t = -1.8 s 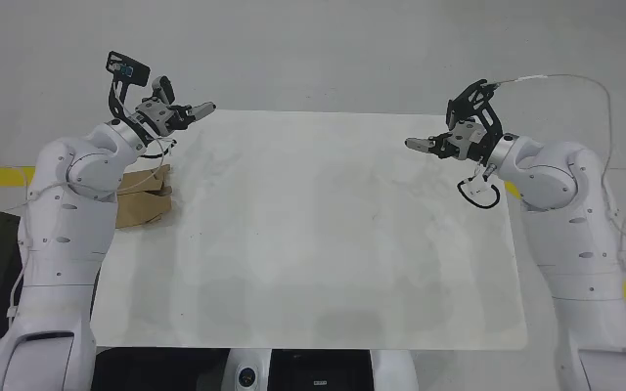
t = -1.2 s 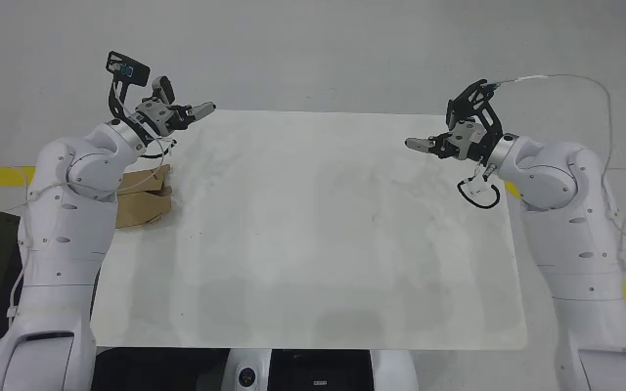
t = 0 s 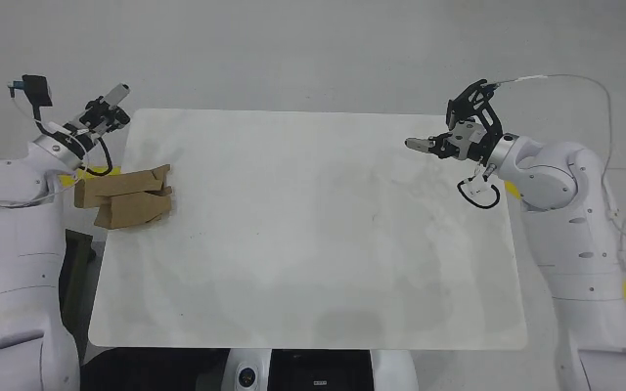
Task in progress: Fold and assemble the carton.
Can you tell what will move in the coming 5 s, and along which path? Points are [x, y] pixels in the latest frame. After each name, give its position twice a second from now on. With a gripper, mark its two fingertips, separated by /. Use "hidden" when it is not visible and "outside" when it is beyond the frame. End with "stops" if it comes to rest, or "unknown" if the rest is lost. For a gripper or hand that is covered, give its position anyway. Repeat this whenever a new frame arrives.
brown cardboard carton: [128, 196] [128, 196] [128, 196] [128, 196] [128, 196] [129, 189] [129, 169] [141, 124] [204, 123] [249, 151] [277, 187]
robot's left gripper: [121, 110]/[125, 86] [68, 134]/[67, 103] [48, 172]/[49, 136] [67, 200]/[72, 165] [81, 207]/[85, 176] [85, 184]/[85, 184] [73, 154]/[73, 153] [85, 96]/[85, 96] [164, 75]/[164, 74] [228, 102]/[228, 102] [272, 136]/[272, 136]

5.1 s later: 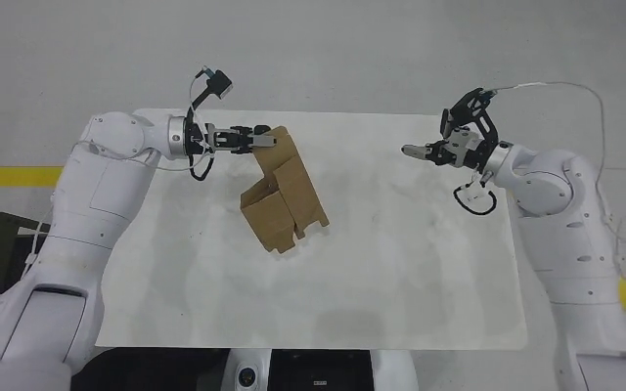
brown cardboard carton: [282, 194] [289, 206] [296, 219] [299, 225] [297, 227] [302, 209] [326, 168] [327, 166] [326, 165] [321, 164] [314, 176]
robot's left gripper: [277, 141]/[277, 141] [284, 152]/[284, 153] [299, 164]/[299, 164] [304, 173]/[304, 173] [305, 176]/[305, 176] [284, 141]/[281, 139] [274, 155]/[272, 160] [284, 175]/[282, 184] [293, 187]/[294, 195] [298, 191]/[298, 191] [283, 191]/[283, 191]
robot's right gripper: [402, 151]/[436, 118] [368, 187]/[370, 162] [341, 203]/[336, 182] [321, 218]/[315, 196] [307, 212]/[307, 211] [315, 195]/[314, 194] [344, 156]/[344, 156] [344, 155]/[344, 155] [344, 154]/[344, 154] [345, 154]/[344, 153] [380, 166]/[369, 161]

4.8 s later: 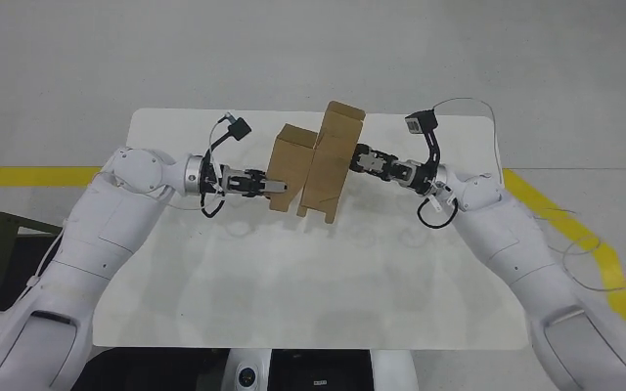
brown cardboard carton: [316, 162] [311, 196] [310, 202] [310, 203] [311, 219] [315, 234] [317, 238] [318, 234] [324, 209] [327, 193] [325, 190]
robot's left gripper: [288, 188]/[288, 188] [279, 211]/[279, 211] [277, 219]/[277, 219] [277, 219]/[277, 219] [273, 235]/[273, 235] [283, 247]/[283, 247] [283, 247]/[283, 247] [280, 246]/[281, 247] [267, 213]/[270, 210] [279, 192]/[282, 173] [278, 191]/[277, 168]
robot's right gripper: [360, 160]/[349, 155] [397, 179]/[385, 177] [399, 185]/[388, 183] [399, 185]/[388, 183] [391, 195]/[379, 193] [373, 207]/[362, 206] [350, 223]/[347, 223] [347, 223]/[347, 223] [357, 203]/[357, 203] [355, 182]/[355, 182] [354, 183]/[354, 183]

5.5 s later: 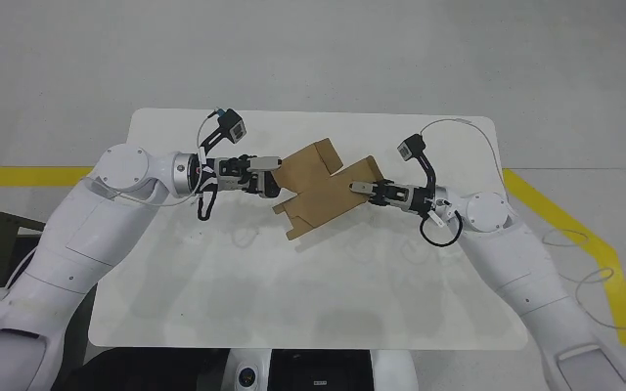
brown cardboard carton: [323, 187] [322, 187] [322, 187] [322, 188] [322, 188] [313, 185] [308, 192] [304, 203] [303, 210] [308, 213] [312, 213]
robot's left gripper: [281, 185]/[279, 162] [283, 185]/[287, 160] [286, 184]/[291, 167] [287, 186]/[292, 178] [288, 183]/[289, 181] [286, 176]/[286, 176] [279, 188]/[280, 188] [286, 204]/[286, 204] [289, 205]/[289, 205] stops
robot's right gripper: [349, 185]/[349, 186] [349, 185]/[349, 185] [348, 185]/[348, 186] [348, 186]/[348, 187] [348, 187]/[348, 187] [366, 181]/[364, 185] [375, 197]/[360, 195] [333, 201]/[325, 198] [326, 203]/[321, 200] [317, 204]/[313, 203] [309, 207]/[307, 207]

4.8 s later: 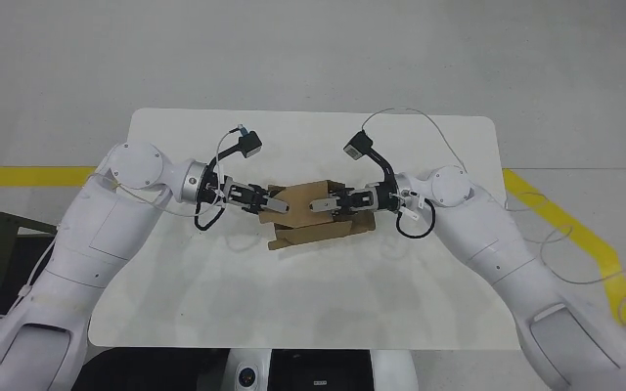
robot's left gripper: [290, 210]/[290, 210] [290, 211]/[291, 211] [280, 207]/[286, 202] [282, 204]/[271, 184] [296, 206]/[293, 189] [299, 201]/[299, 186] [285, 201]/[286, 183] [285, 201]/[286, 182] [285, 201]/[289, 186] [284, 199]/[290, 187] [287, 205]/[293, 192]
robot's right gripper: [311, 207]/[309, 207] [304, 209]/[304, 208] [306, 205]/[306, 205] [306, 202]/[306, 202] [300, 206]/[300, 206] [303, 202]/[303, 202] [310, 206]/[310, 206] [303, 219]/[303, 219] [310, 206]/[310, 206] [311, 204]/[311, 204] [310, 200]/[310, 200]

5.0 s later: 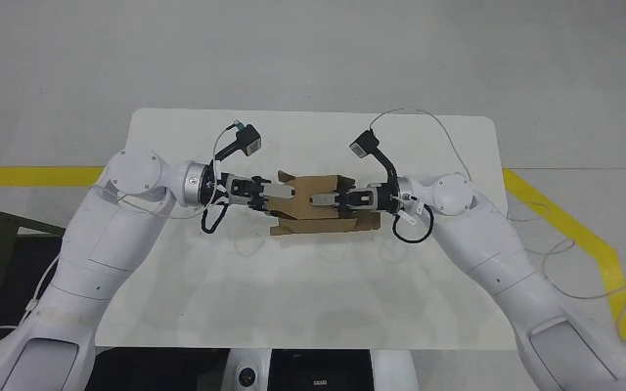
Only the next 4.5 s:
brown cardboard carton: [319, 204] [317, 196] [317, 193] [314, 187] [307, 180] [309, 183] [332, 199] [338, 211] [330, 211] [327, 209]
robot's left gripper: [287, 205]/[293, 192] [294, 213]/[301, 201] [293, 217]/[301, 205] [294, 222]/[300, 210] [298, 221]/[306, 208] [293, 216]/[302, 205] [271, 204]/[278, 190] [253, 201]/[271, 186] [258, 209]/[285, 200] [267, 210]/[293, 202]
robot's right gripper: [310, 200]/[310, 200] [307, 189]/[307, 189] [304, 184]/[304, 184] [306, 177]/[306, 177] [295, 181]/[295, 181] [299, 178]/[299, 178] [328, 192]/[328, 192] [332, 209]/[332, 209] [326, 211]/[325, 211] [318, 208]/[318, 208]

